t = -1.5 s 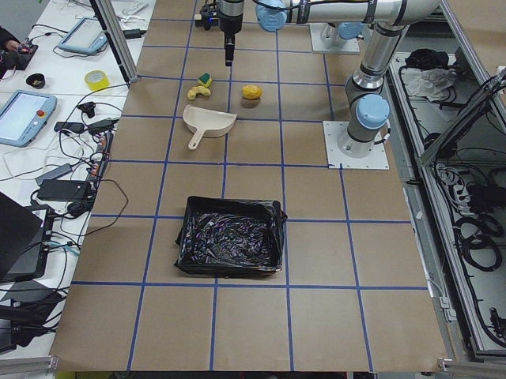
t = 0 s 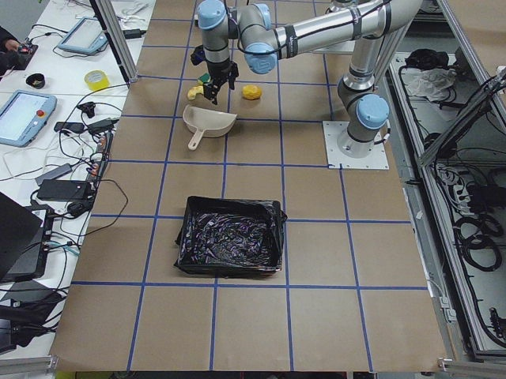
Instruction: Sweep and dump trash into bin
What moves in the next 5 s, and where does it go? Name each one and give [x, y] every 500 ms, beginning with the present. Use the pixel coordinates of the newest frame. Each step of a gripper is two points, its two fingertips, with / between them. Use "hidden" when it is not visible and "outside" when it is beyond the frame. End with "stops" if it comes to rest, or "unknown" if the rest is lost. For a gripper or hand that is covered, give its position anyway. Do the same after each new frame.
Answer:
hand brush with black bristles: [215, 17] [215, 17] [215, 17] [215, 17] [215, 17] [215, 17] [215, 16] [214, 22] [212, 33] [212, 45] [213, 58]
robot's left gripper: [217, 103]/[232, 89] [199, 119]/[221, 113] [193, 126]/[215, 125] [189, 136]/[211, 136] [186, 138]/[208, 140] [189, 140]/[211, 142] [192, 142]/[208, 143] [195, 143]/[204, 144] stops
robot's right gripper: outside outside [236, 6]/outside [235, 15]/[233, 7] [235, 19]/[234, 12] [236, 19]/[235, 14] [235, 18]/[235, 16] [232, 18]/[232, 15] [228, 33]/[228, 30] [236, 52]/[237, 50] [238, 65]/[239, 62]

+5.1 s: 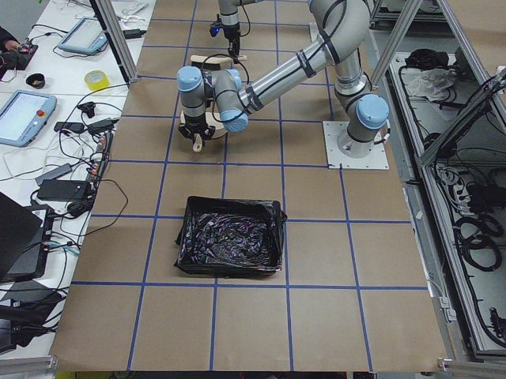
hand brush with black bristles: [213, 62] [213, 71] [212, 80] [212, 88] [216, 90] [220, 92] [223, 94] [220, 98] [218, 103] [215, 104] [211, 103]
robot's right gripper: [236, 67]/[238, 64] [231, 75]/[232, 73] [232, 82]/[234, 80] [232, 95]/[233, 92] [234, 108]/[235, 105] [238, 114]/[240, 111] [242, 99]/[244, 96] [242, 95]/[245, 92] [240, 104]/[242, 101] [237, 113]/[238, 110] [231, 107]/[231, 103]

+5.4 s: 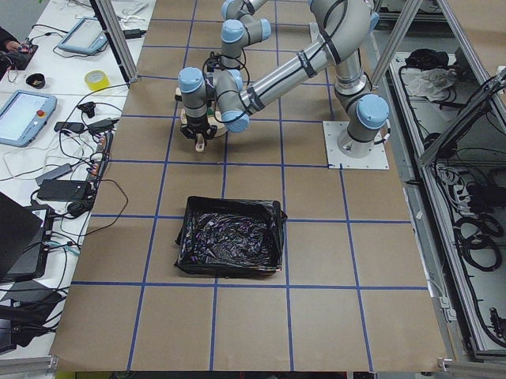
beige dustpan: [205, 125] [205, 125] [205, 125] [205, 125] [205, 125] [205, 125] [205, 126] [204, 133] [204, 139] [207, 145] [227, 143]
hand brush with black bristles: [207, 102] [215, 103] [222, 105] [235, 108] [235, 108] [228, 104] [225, 88] [234, 88] [242, 88] [250, 89] [255, 103]
robot's left gripper: [198, 144]/[206, 144] [198, 144]/[206, 144] [198, 144]/[206, 144] [198, 144]/[206, 144] [198, 144]/[206, 144] [198, 144]/[206, 144] [198, 144]/[206, 144] [196, 144]/[204, 144] [190, 149]/[198, 150] [194, 165]/[202, 166] [216, 164]/[224, 164]
robot's right gripper: [229, 103]/[229, 99] [235, 106]/[236, 103] [244, 113]/[247, 110] [257, 119]/[259, 116] [266, 122]/[269, 119] [252, 113]/[255, 110] [244, 102]/[247, 99] [253, 93]/[256, 90] [262, 92]/[266, 89] [267, 101]/[272, 98] [276, 119]/[281, 117]

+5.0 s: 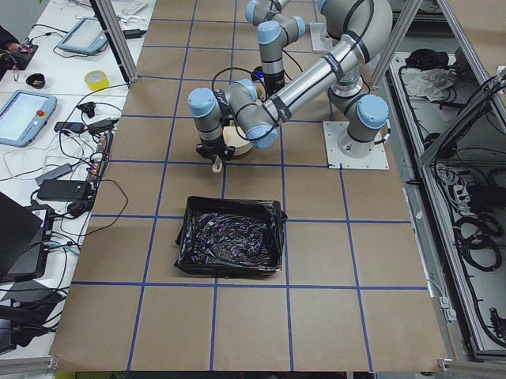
beige dustpan: [227, 143] [230, 143] [233, 144] [235, 143] [236, 139] stops
hand brush with black bristles: [255, 103] [255, 106] [255, 109] [255, 113] [256, 119] [255, 120] [254, 119] [253, 118] [260, 112] [266, 106] [268, 94]
robot's left gripper: [216, 164]/[224, 164] [224, 160]/[232, 161] [225, 161]/[233, 161] [227, 167]/[236, 167] [227, 159]/[235, 159] stops
robot's right gripper: [276, 119]/[281, 117] [277, 124]/[281, 121] [278, 124]/[282, 121] [278, 122]/[281, 119] [279, 123]/[281, 119] [277, 125]/[279, 122] [269, 131]/[271, 128] [273, 127]/[276, 124] [284, 127]/[287, 124] [288, 124]/[291, 121] [291, 102]/[293, 98]

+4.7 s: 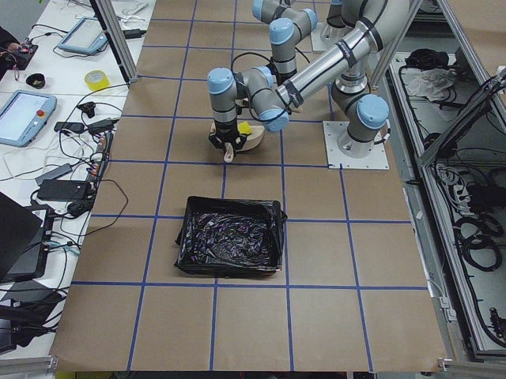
hand brush with black bristles: [269, 103] [268, 87] [267, 70] [266, 70] [265, 74] [265, 80] [263, 89] [258, 96] [250, 103] [244, 108] [252, 110]
orange-yellow bread roll: hidden hidden hidden hidden hidden [253, 94] [251, 99] [245, 105] [237, 112] [230, 118] hidden
robot's left gripper: [227, 155]/[235, 156] [227, 155]/[235, 155] [229, 155]/[237, 154] [231, 153]/[239, 152] [233, 147]/[241, 147] stops
robot's right gripper: [289, 116]/[293, 113] [290, 91]/[292, 87] [290, 75]/[292, 71] [287, 79]/[288, 75] [284, 82]/[285, 78] [285, 87]/[286, 83] [282, 94]/[284, 91] [277, 106]/[278, 103] [268, 115]/[270, 112] [266, 120]/[268, 117] [273, 117]/[274, 113]

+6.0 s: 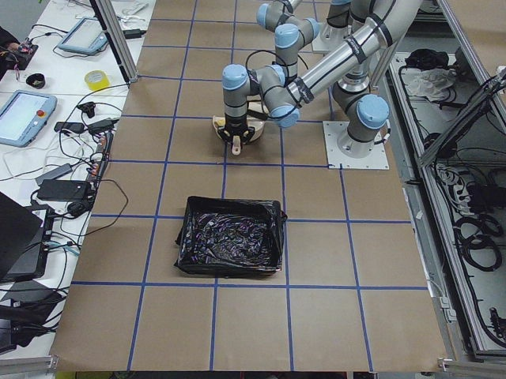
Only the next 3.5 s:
beige dustpan: [238, 130] [236, 131] [235, 131] [238, 141] [247, 162] [255, 189] [256, 217] [248, 241]
hand brush with black bristles: [267, 114] [256, 90] [246, 65] [223, 38] [200, 15] [197, 5] [205, 12] [209, 14]
green and yellow sponge: [239, 126] [238, 125] [238, 124] hidden hidden hidden hidden [244, 249]
pale curved bread piece: [225, 124] [223, 124] [221, 124] [223, 133] [230, 153] [236, 176] [235, 201] [227, 225]
robot's left gripper: [233, 148]/[241, 148] [234, 150]/[242, 150] [229, 150]/[237, 150] [230, 164]/[239, 164] [237, 189]/[247, 190] [246, 214]/[257, 216] [250, 245]/[263, 247] [242, 270]/[255, 272]
robot's right gripper: [286, 120]/[289, 117] [299, 107]/[301, 104] [284, 78]/[286, 74] [244, 47]/[246, 43] [220, 18]/[221, 15] [218, 10]/[219, 7] [227, 17]/[227, 14] [229, 17]/[229, 14]

